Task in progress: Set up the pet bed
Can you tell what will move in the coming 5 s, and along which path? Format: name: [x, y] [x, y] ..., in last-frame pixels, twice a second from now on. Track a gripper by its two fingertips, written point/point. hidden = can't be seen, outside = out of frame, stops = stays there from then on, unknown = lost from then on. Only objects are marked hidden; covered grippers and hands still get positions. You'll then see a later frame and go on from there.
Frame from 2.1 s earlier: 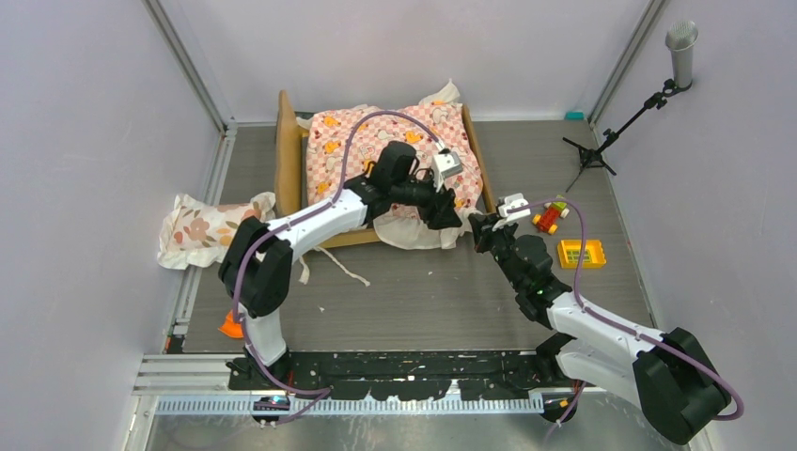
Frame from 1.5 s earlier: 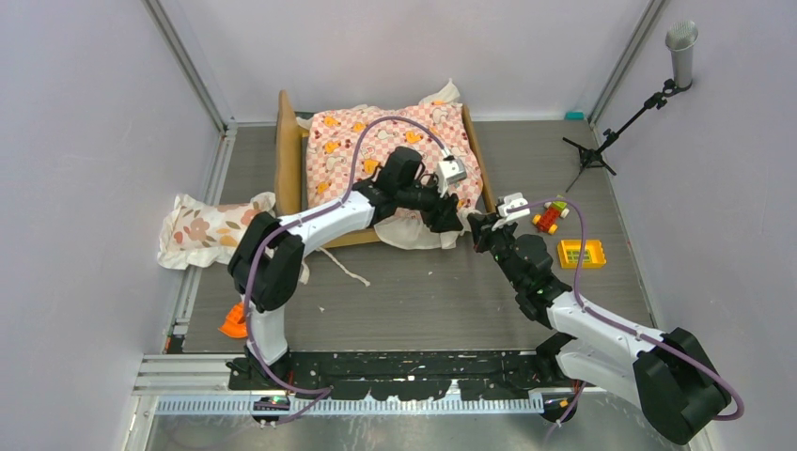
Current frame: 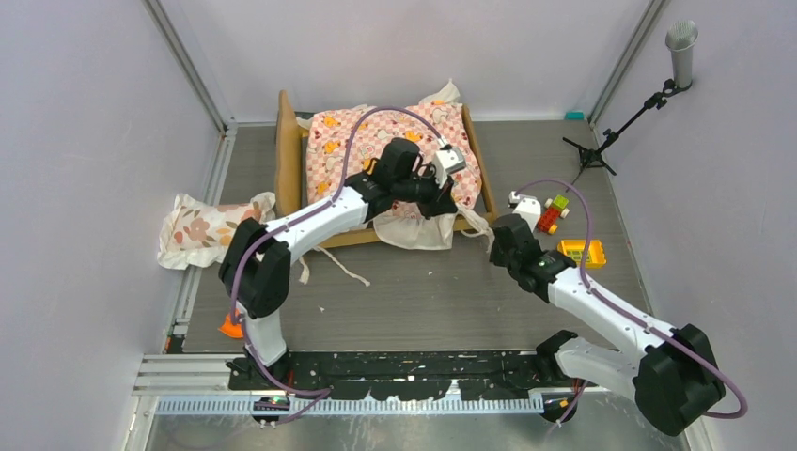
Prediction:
robot's left gripper: [456, 208]/[457, 209] [447, 204]/[448, 205] [440, 212]/[441, 213] [431, 246]/[432, 247] [443, 250]/[446, 254] [448, 259]/[466, 290] [350, 201]/[381, 208] [326, 213]/[356, 216] [327, 226]/[337, 227] [322, 228]/[324, 228] [316, 230]/[318, 230]
robot's right gripper: [499, 247]/[499, 247] [516, 238]/[516, 238] [520, 234]/[520, 234] [525, 233]/[525, 233] [527, 229]/[537, 234] [517, 199]/[537, 209] [458, 213]/[473, 218] [447, 210]/[458, 214] [460, 211]/[461, 211] [488, 205]/[488, 205] [490, 203]/[490, 203]

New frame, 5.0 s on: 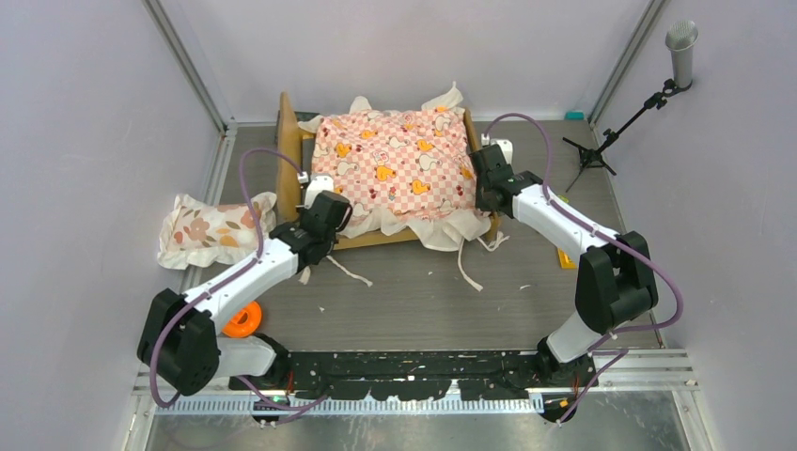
cream floral pillow: [215, 230] [215, 230] [215, 230] [215, 230] [215, 230] [215, 230] [217, 230] [216, 229] [231, 188] [264, 99] [386, 189]
robot's left gripper: [316, 230]/[318, 230] [308, 232]/[310, 232] [301, 238]/[303, 237] [292, 250]/[314, 245] [247, 212]/[282, 199] [189, 229]/[210, 196] [211, 247]/[223, 213] [219, 242]/[226, 221] [227, 201]/[228, 200] [266, 101]/[267, 100] [408, 232]/[409, 233]
robot's right gripper: [490, 203]/[490, 203] [489, 203]/[489, 203] [487, 200]/[489, 200] [494, 192]/[507, 192] [499, 182]/[517, 184] [491, 195]/[508, 197] [488, 200]/[505, 202] [488, 200]/[504, 202] [487, 201]/[504, 202] [497, 195]/[514, 196] [489, 208]/[513, 198]

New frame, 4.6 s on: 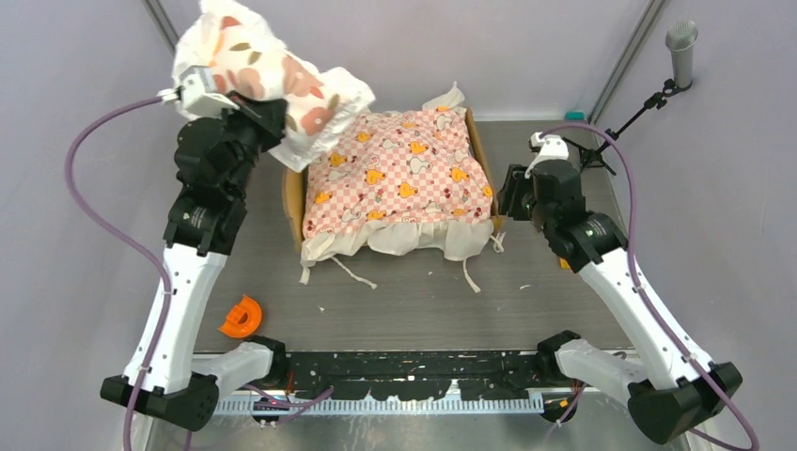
cream floral pillow: [269, 85] [409, 209] [440, 227] [445, 222] [446, 231] [438, 226] [428, 215] [418, 204] [417, 210] [410, 207] [386, 180]
robot's left gripper: [284, 102]/[285, 101] [414, 245]/[415, 246] [426, 245]/[427, 246] [431, 242]/[433, 244] [385, 211]/[411, 243] [400, 229]/[420, 256] [419, 241]/[420, 242] [403, 215]/[404, 216] [406, 219]/[407, 219] [407, 220]/[409, 221] [353, 191]/[389, 204]
robot's right gripper: [499, 195]/[517, 196] [487, 215]/[510, 203] [462, 230]/[476, 226] [455, 226]/[458, 225] [461, 235]/[462, 235] [454, 240]/[454, 239] [459, 234]/[463, 228] [465, 215]/[486, 209] [423, 218]/[449, 206] [428, 206]/[428, 206] [426, 192]/[426, 192]

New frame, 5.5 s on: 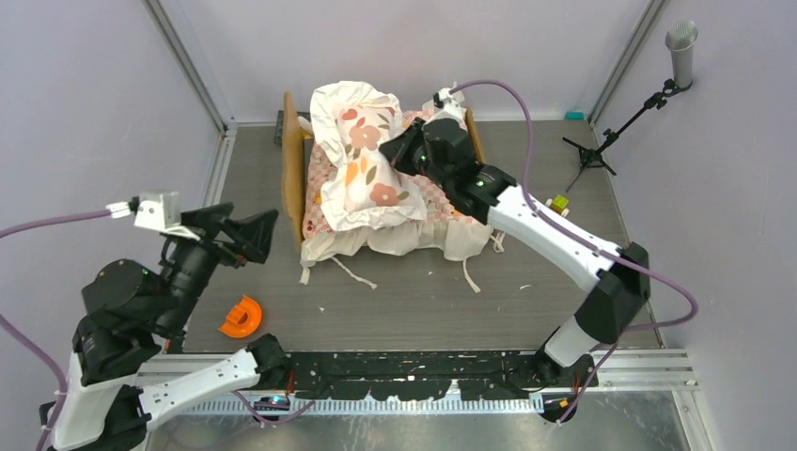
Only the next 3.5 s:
cream floral pillow: [364, 156] [338, 158] [327, 164] [329, 168] stops
robot's left gripper: [237, 201]/[280, 207] [232, 214]/[281, 219] [237, 218]/[287, 225] [234, 213]/[285, 218] [271, 215]/[319, 224] [287, 220]/[333, 232] [280, 228]/[325, 237] [274, 256]/[318, 261]
robot's right gripper: [382, 148]/[382, 148] [338, 151]/[338, 151] [332, 156]/[333, 157] [337, 151]/[354, 157] [421, 129]/[431, 134] [412, 147]/[418, 150] [427, 133]/[436, 137] [504, 201]/[527, 210]

